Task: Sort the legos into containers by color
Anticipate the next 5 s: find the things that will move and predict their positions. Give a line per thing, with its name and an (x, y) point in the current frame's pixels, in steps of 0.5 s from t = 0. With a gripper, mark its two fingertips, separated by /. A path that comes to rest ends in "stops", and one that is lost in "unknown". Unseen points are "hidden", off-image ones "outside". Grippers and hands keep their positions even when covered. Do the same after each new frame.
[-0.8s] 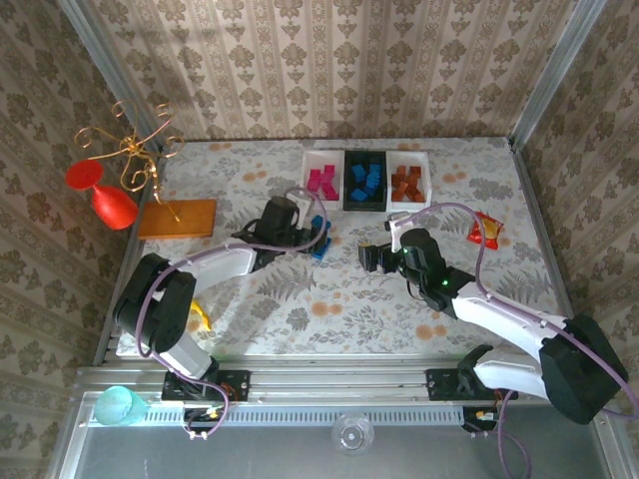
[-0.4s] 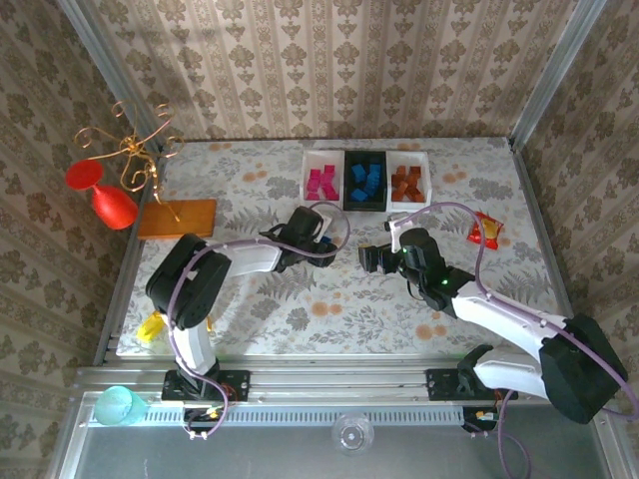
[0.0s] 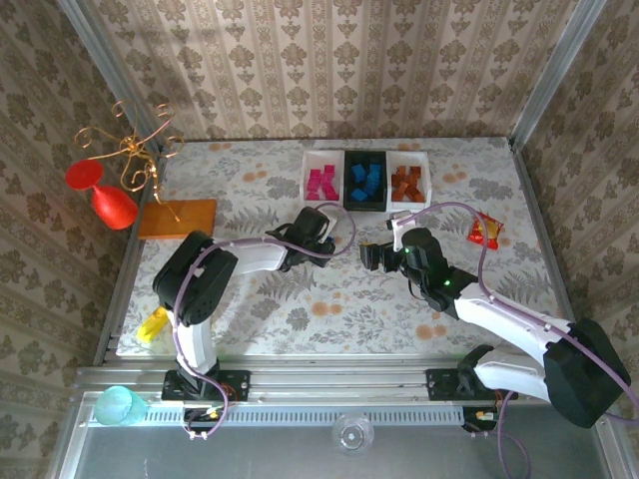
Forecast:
blue lego brick: hidden (351, 188) (363, 185) (364, 184) (363, 184) (362, 184) (362, 184) (362, 184) (362, 184) hidden (362, 186)
blue lego brick: hidden (321, 224) (321, 224) (321, 224) (321, 224) hidden hidden hidden hidden hidden (357, 187)
robot's left gripper: (320, 244)/(328, 248) (336, 191)/(345, 195) (361, 172)/(369, 176) (352, 169)/(369, 177) (310, 210)/(333, 220) (310, 225)/(332, 235) (309, 221)/(331, 230) (312, 220)/(326, 226) (331, 210)/(344, 217) (358, 170)/(372, 177) (356, 159)/(376, 167)
robot's right gripper: (366, 244)/(399, 234) (370, 242)/(404, 234) (382, 238)/(418, 232) (383, 238)/(419, 232) (382, 240)/(419, 234) (378, 245)/(413, 237) (377, 243)/(412, 236) (376, 245)/(411, 237) (376, 244)/(411, 237) (387, 239)/(424, 234) (388, 239)/(424, 234)

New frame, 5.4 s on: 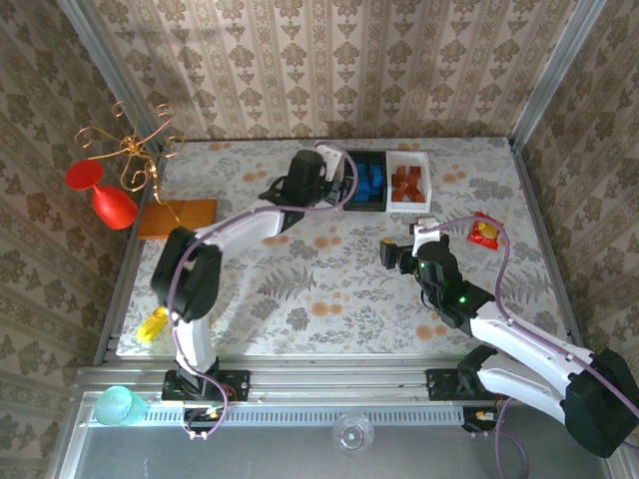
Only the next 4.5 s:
robot's left gripper: (329, 170)/(353, 181) (239, 198)/(271, 201) (203, 213)/(240, 209) (183, 223)/(220, 215) (170, 223)/(207, 213) (170, 238)/(206, 230) (195, 230)/(229, 229) (194, 224)/(228, 224) stops
robot's right gripper: (388, 239)/(425, 234) (407, 237)/(446, 236) (450, 223)/(491, 234) (461, 215)/(501, 227) (473, 187)/(514, 202) (454, 224)/(490, 231) (441, 223)/(476, 228) (432, 223)/(467, 226) stops

